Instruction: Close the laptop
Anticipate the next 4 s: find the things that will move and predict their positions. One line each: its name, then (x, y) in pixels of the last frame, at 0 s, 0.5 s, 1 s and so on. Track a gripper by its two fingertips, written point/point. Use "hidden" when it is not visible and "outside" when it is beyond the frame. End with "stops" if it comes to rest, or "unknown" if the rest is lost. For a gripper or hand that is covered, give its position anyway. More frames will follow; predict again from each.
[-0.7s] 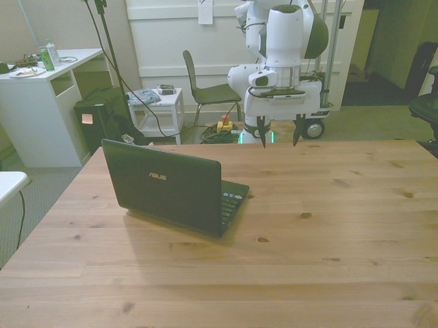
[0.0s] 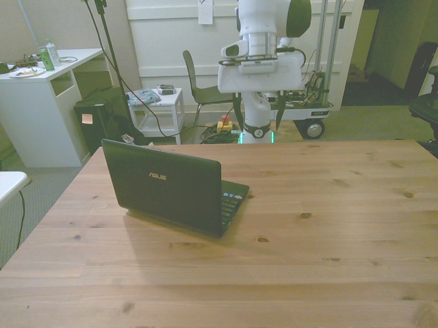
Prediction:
black ASUS laptop: (172, 188) (172, 188) (172, 188) (172, 188) (172, 188) (174, 187) (176, 186) (179, 186) (186, 190)
gripper: (247, 136)/(278, 135) (212, 92)/(247, 89) (169, 97)/(207, 93) (154, 143)/(190, 146) (157, 160)/(191, 166) (158, 160)/(182, 164) (162, 156)/(174, 157) (190, 154)/(191, 154) (207, 175)/(207, 175)

